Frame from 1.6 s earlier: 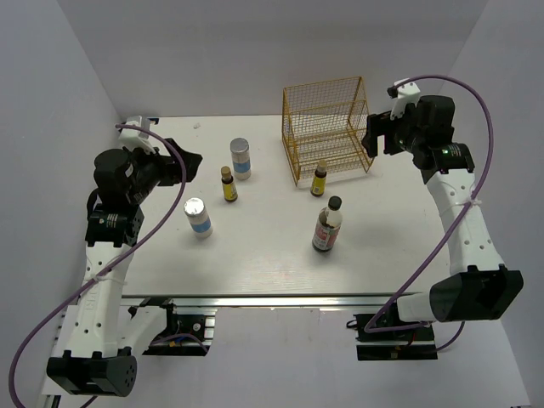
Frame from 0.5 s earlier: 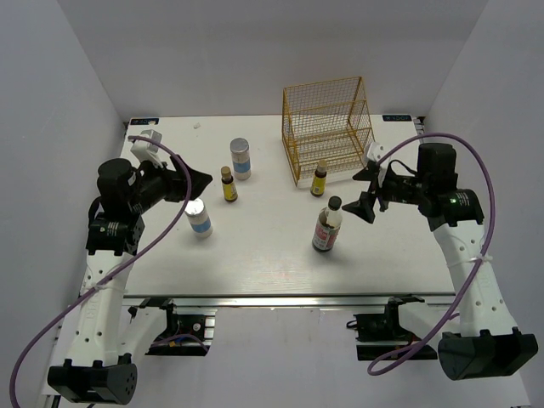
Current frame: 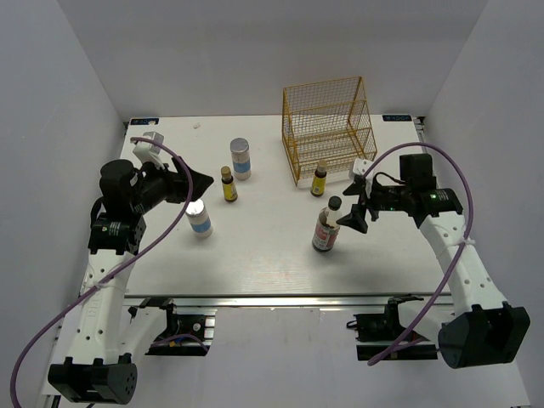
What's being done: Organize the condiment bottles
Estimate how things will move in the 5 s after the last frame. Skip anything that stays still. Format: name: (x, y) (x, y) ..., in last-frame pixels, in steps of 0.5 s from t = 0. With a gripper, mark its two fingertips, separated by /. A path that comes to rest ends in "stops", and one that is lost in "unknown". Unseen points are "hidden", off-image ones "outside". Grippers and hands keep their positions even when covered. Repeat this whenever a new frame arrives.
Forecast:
large dark sauce bottle with red label: (327, 225) (321, 207) (314, 189) (307, 164) (304, 105) (309, 88) (309, 79) (309, 79) (310, 95) (311, 103) (313, 106)
robot's left gripper: (191, 177)/(212, 178) (192, 177)/(212, 178) (194, 177)/(214, 178) (195, 177)/(215, 177) (196, 175)/(215, 175) (198, 177)/(217, 176) (200, 181)/(219, 180) stops
robot's right gripper: (335, 221)/(341, 194) (323, 215)/(325, 200) (322, 208)/(324, 198) (304, 137)/(308, 128) (297, 66)/(305, 59) (300, 41)/(309, 34) (299, 39)/(309, 33) (300, 39)/(309, 33) (299, 58)/(308, 53) (302, 75)/(311, 71) (301, 76)/(320, 68)

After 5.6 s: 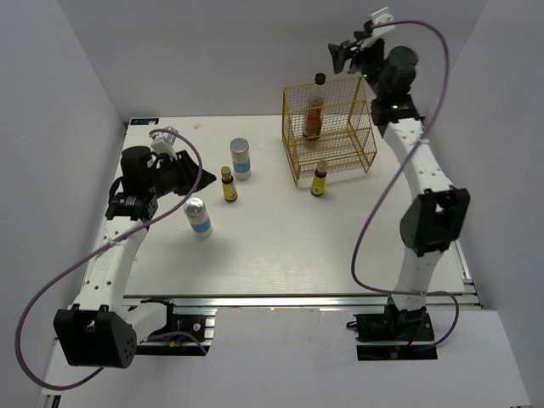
white shaker with blue label: (241, 159) (241, 159) (241, 159) (241, 159) (242, 157) (250, 142) (293, 120) (310, 118) (308, 118) (305, 129) (305, 136)
robot's left gripper: (209, 178)/(216, 177) (212, 171)/(235, 170) (219, 141)/(243, 142) (227, 144)/(250, 146) (231, 146)/(249, 148) (241, 127)/(260, 129) (280, 95)/(299, 101) (304, 87)/(322, 94) (302, 89)/(320, 96) (301, 108)/(318, 117) (298, 118)/(315, 127)
robot's right gripper: (330, 45)/(354, 33) (323, 157)/(335, 141) (318, 178)/(329, 163) (320, 178)/(332, 161) (320, 177)/(332, 160) (328, 168)/(328, 168) (337, 160)/(337, 160) (341, 161)/(341, 161) (341, 165)/(341, 165) stops

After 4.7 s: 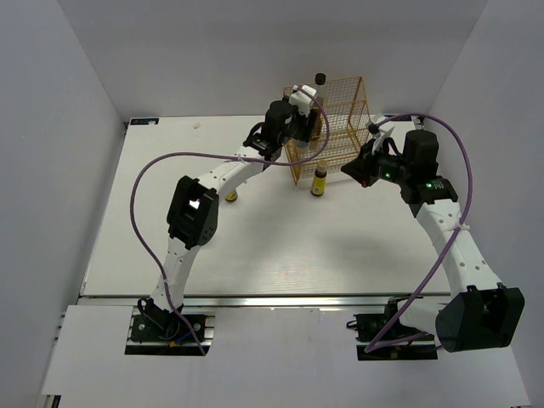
white shaker with blue label: hidden hidden (198, 218) (198, 218) (198, 218) (198, 217) (242, 179) (288, 140) (341, 112) (350, 108) (344, 115)
robot's left gripper: (299, 115)/(315, 124) (298, 115)/(317, 125) (303, 104)/(312, 108) (199, 119)/(233, 119) (157, 185)/(189, 175) (157, 193)/(189, 182) (158, 186)/(189, 178) (180, 175)/(211, 171) (202, 183)/(231, 181) (205, 188)/(234, 185) (206, 192)/(234, 189)
robot's right gripper: (341, 167)/(341, 167) (341, 168)/(341, 168) (330, 181)/(340, 167) (263, 216)/(264, 192) (205, 232)/(212, 210) (186, 221)/(197, 201) (196, 221)/(202, 206) (278, 142)/(284, 124) (349, 95)/(367, 90) (345, 91)/(361, 88) (341, 101)/(357, 98)

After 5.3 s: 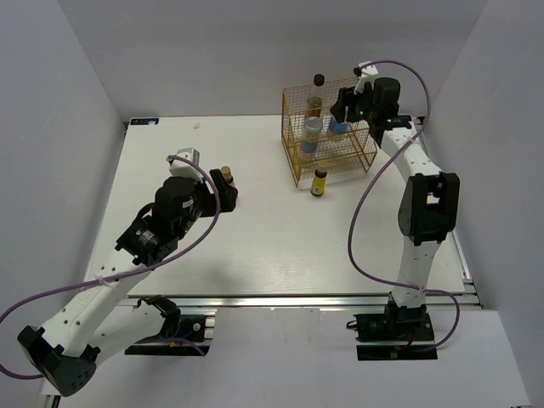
white shaker with blue label: (339, 122) (338, 131) (335, 135) stops
small bottle with yellow label: (319, 178) (319, 178) (319, 178) (319, 178) (319, 178) (319, 178) (319, 178) (319, 178) (318, 176) (314, 163) (314, 137)
robot's left gripper: (207, 192)/(235, 189) (209, 195)/(237, 191) (211, 196)/(239, 192) (216, 196)/(243, 193) stops
robot's right gripper: (332, 109)/(348, 105) (331, 118)/(347, 113) (329, 117)/(349, 110) (334, 147)/(339, 131) (333, 205)/(338, 187) (328, 187)/(336, 170) (318, 175)/(326, 157) (316, 171)/(321, 160) (317, 170)/(320, 163) (314, 149)/(317, 142) (315, 119)/(319, 113)

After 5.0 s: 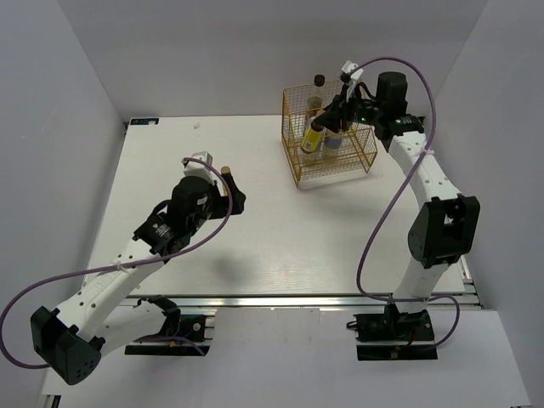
small bottle with yellow label: (314, 136) (320, 147) (323, 156) stops
small bottle with yellow label: (229, 184) (229, 184) (229, 184) (229, 184) (229, 184) (230, 184) (239, 178) (285, 150) (302, 144) (305, 143) (305, 152)
robot's left gripper: (216, 198)/(243, 195) (216, 199)/(244, 196) (217, 200)/(244, 197) (218, 196)/(246, 193) (205, 195)/(229, 191) (220, 176)/(239, 175) (227, 172)/(236, 172) (282, 131)/(290, 133) (302, 118)/(311, 121) (304, 119)/(312, 123) (308, 135)/(316, 139)
robot's right gripper: (315, 119)/(319, 113) (318, 128)/(323, 123) (319, 142)/(326, 135) (319, 138)/(330, 126) (344, 133)/(347, 129) (341, 148)/(346, 143) (340, 149)/(345, 143) (347, 140)/(347, 140) (358, 138)/(358, 138) (359, 141)/(359, 141) (359, 146)/(359, 146)

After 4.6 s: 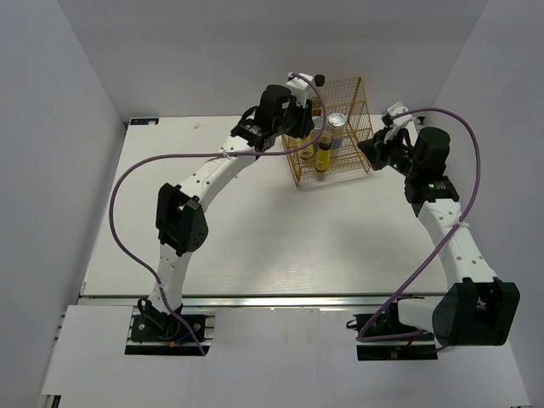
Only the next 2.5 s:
small bottle with yellow label: (305, 143) (305, 156) stops
robot's left gripper: (305, 122)/(313, 125) (306, 140)/(314, 144) (307, 142)/(315, 146) (306, 142)/(320, 149) (304, 143)/(322, 152) (285, 131)/(310, 142)

